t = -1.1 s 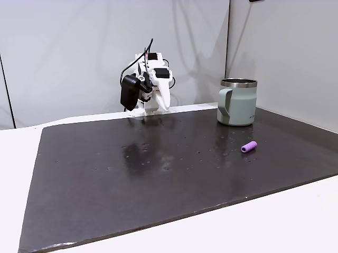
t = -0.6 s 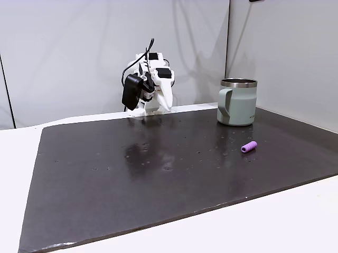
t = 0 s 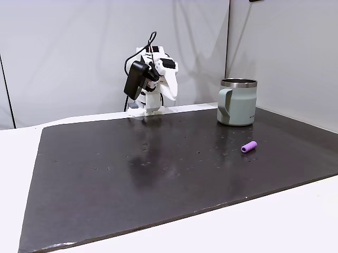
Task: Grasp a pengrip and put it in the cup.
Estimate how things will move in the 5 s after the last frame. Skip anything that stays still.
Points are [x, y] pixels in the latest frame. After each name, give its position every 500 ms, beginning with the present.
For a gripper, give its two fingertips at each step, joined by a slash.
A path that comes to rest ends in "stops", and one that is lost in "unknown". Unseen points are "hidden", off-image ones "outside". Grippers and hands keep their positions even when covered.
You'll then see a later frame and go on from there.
purple pen grip: [249, 147] [249, 147] [249, 147] [249, 147] [249, 147] [249, 147] [249, 147] [249, 147] [252, 134] [252, 111] [249, 90]
white robot gripper: [173, 100]/[175, 99] [185, 83]/[187, 81] [205, 87]/[207, 85] [226, 92]/[229, 90] [234, 107]/[244, 105] [238, 125]/[257, 122] [240, 142]/[261, 141] [242, 149]/[254, 149] [247, 136]/[252, 135] [248, 113]/[253, 112] [246, 92]/[251, 91]

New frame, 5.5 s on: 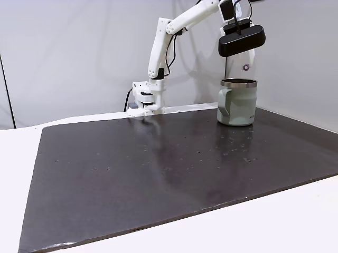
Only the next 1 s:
white robot gripper: [243, 69]/[249, 68] [238, 72]/[245, 71] [238, 71]/[259, 65]

